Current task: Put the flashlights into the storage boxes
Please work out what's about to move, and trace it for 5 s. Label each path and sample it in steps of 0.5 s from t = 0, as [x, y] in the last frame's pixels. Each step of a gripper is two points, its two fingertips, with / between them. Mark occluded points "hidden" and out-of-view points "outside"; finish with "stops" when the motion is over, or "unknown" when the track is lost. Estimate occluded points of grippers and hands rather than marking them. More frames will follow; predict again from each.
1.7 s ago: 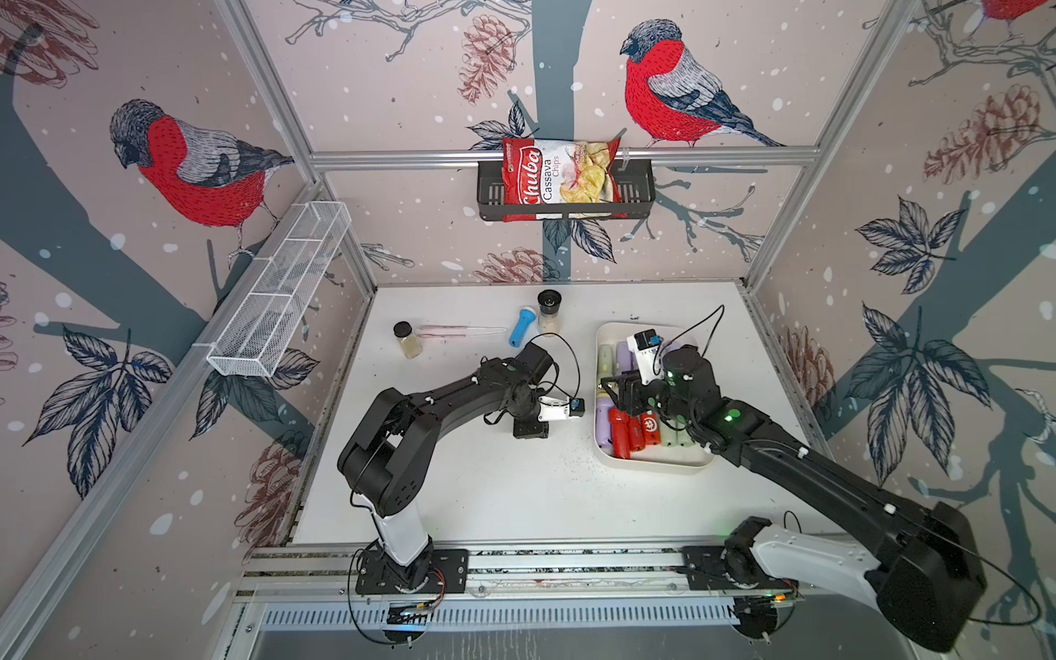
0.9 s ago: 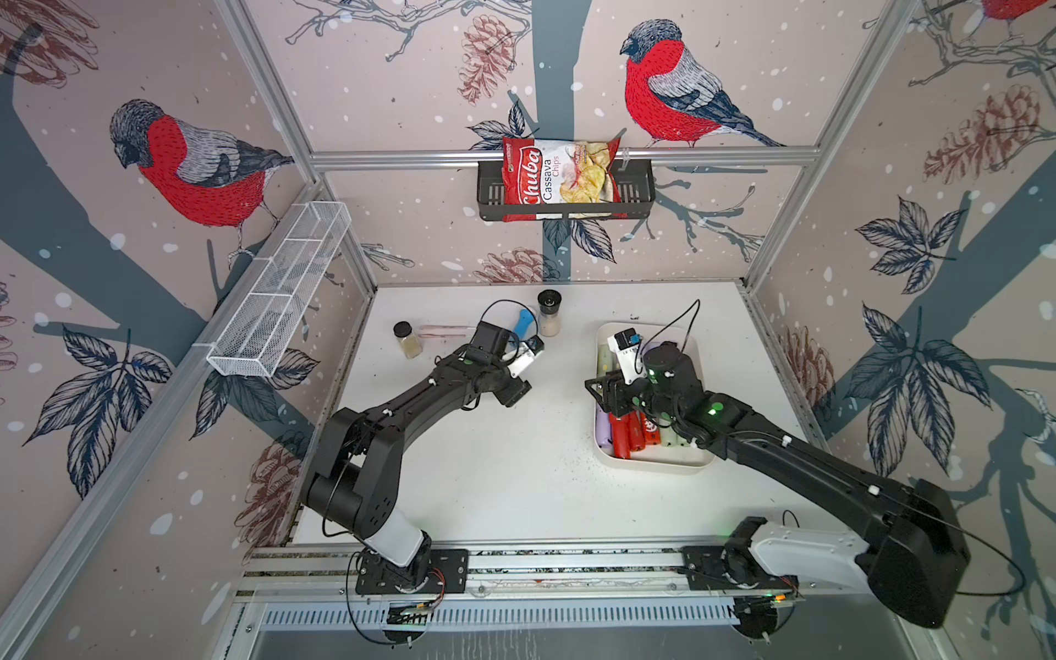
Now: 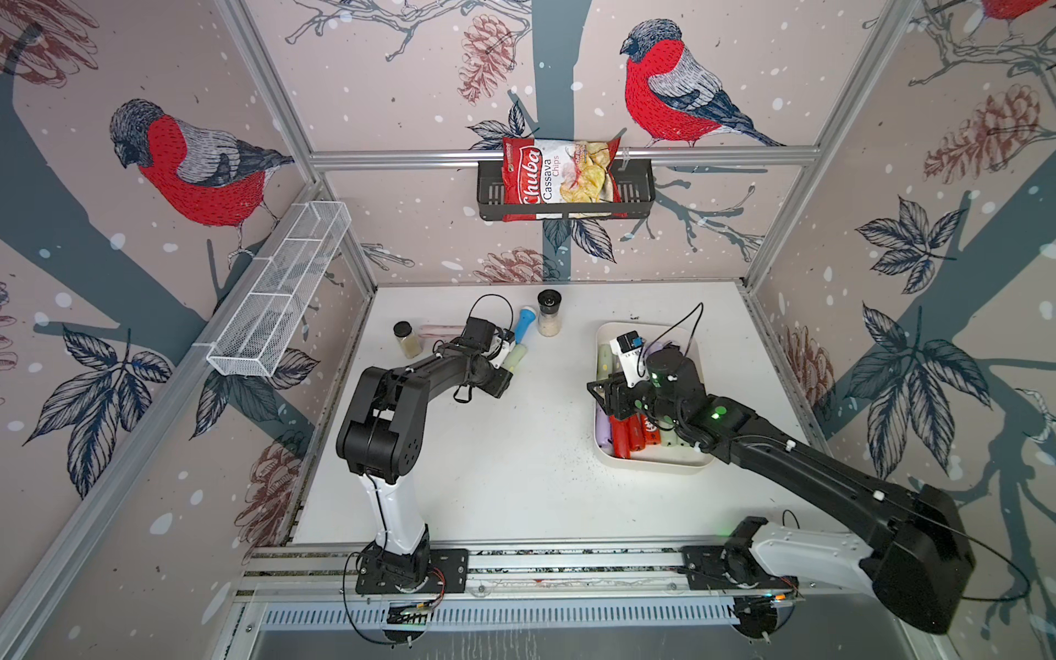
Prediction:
pale green flashlight: [513, 358] [513, 358] [516, 353] [528, 360] [548, 386] [551, 395] [558, 395] [569, 389] [600, 383] [645, 386] [648, 413]
robot's left gripper: [488, 375]/[507, 386] [488, 375]/[504, 383] [494, 369]/[508, 376] [502, 372]/[515, 382] [523, 394]/[533, 408] [530, 407]/[538, 419] [534, 406]/[543, 419] [538, 401]/[546, 414] [521, 367]/[545, 386] [517, 364]/[543, 375] [517, 365]/[543, 374]
robot's right gripper: [588, 386]/[608, 378] [592, 388]/[611, 380] [596, 389]/[616, 381] [593, 386]/[613, 375] [569, 421]/[581, 393] [576, 414]/[575, 387] [568, 398]/[564, 377] [572, 394]/[569, 380] [604, 395]/[614, 381] [636, 404]/[648, 405] [637, 418]/[654, 423]

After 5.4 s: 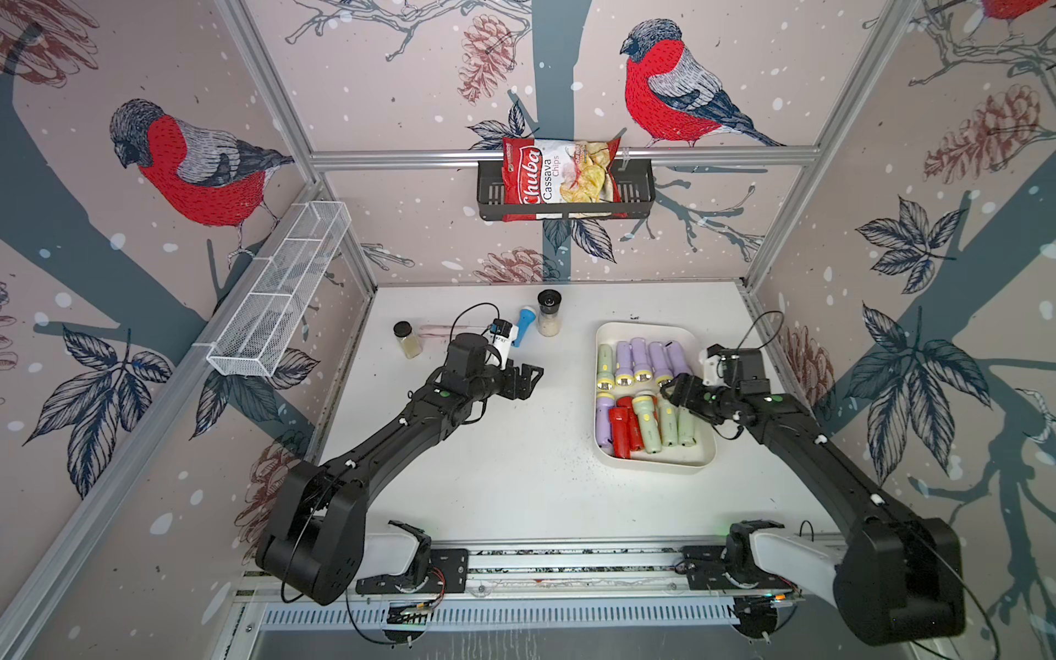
pale green flashlight: [647, 422] [646, 422] [637, 422] [603, 419] stops
blue flashlight: [521, 327] [521, 327] [521, 327] [521, 327] [521, 327] [521, 327] [521, 327] [521, 327] [521, 327] [518, 329] [529, 355]
white storage box: [652, 394] [651, 394] [640, 394] [605, 391] stops
robot's left gripper: [514, 363]/[542, 371] [501, 360]/[533, 366] [499, 359]/[531, 364] [480, 355]/[514, 357] [490, 324]/[518, 326] [506, 318]/[528, 320] [517, 323]/[537, 327] [515, 335]/[530, 338] [512, 338]/[522, 340] [507, 344]/[519, 346] [527, 382]/[538, 385]
robot's right gripper: [663, 389]/[686, 401] [705, 375]/[724, 395] [667, 378]/[688, 393] [632, 375]/[655, 384] [651, 351]/[674, 359] [657, 351]/[681, 357] [655, 349]/[679, 355] [656, 349]/[681, 354] [659, 347]/[683, 352] [647, 350]/[668, 355] [607, 358]/[625, 361]

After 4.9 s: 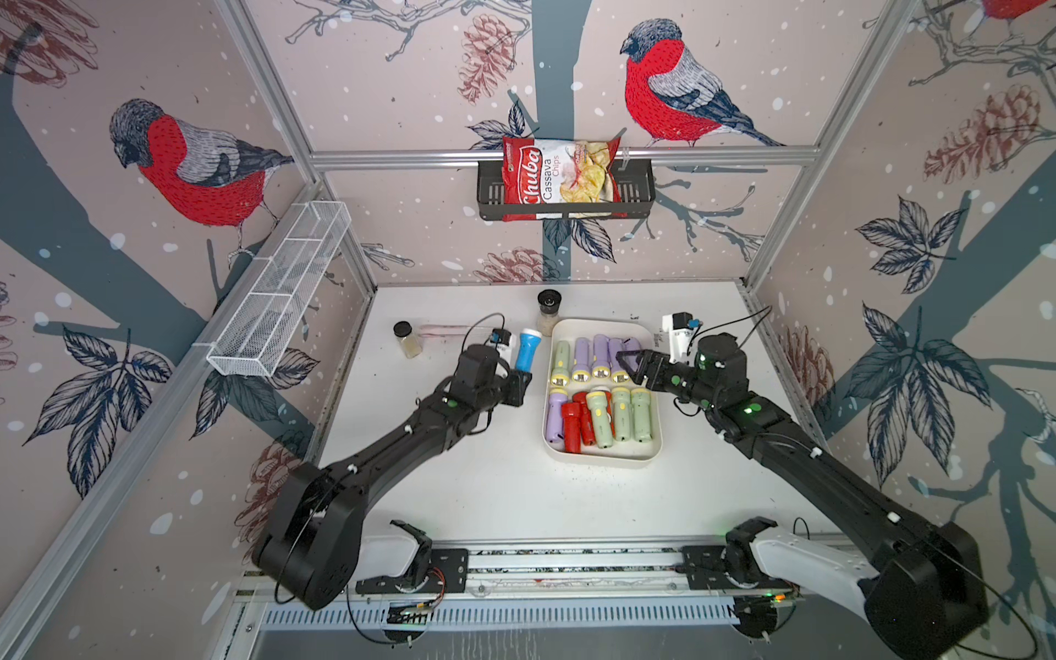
blue flashlight: [526, 351] [541, 368] [548, 370] [552, 370] [563, 378] [590, 393] [617, 409] [617, 434] stops
robot's left gripper: [520, 375]/[531, 377] [536, 388]/[547, 391] [542, 390]/[553, 393] [544, 393]/[555, 396] [547, 393]/[558, 397] [534, 384]/[564, 395] [525, 383]/[557, 388] [524, 382]/[555, 385] [462, 362]/[500, 355] [408, 385]/[449, 375] [394, 391]/[435, 381]
robot's right gripper: [617, 355]/[635, 358] [572, 376]/[586, 377] [551, 376]/[565, 380] [542, 375]/[553, 379] [548, 375]/[556, 378] [606, 372]/[615, 376] [619, 408]/[630, 411] [616, 408]/[636, 413] [687, 356]/[718, 372] [714, 379]/[750, 393] [710, 372]/[750, 381]

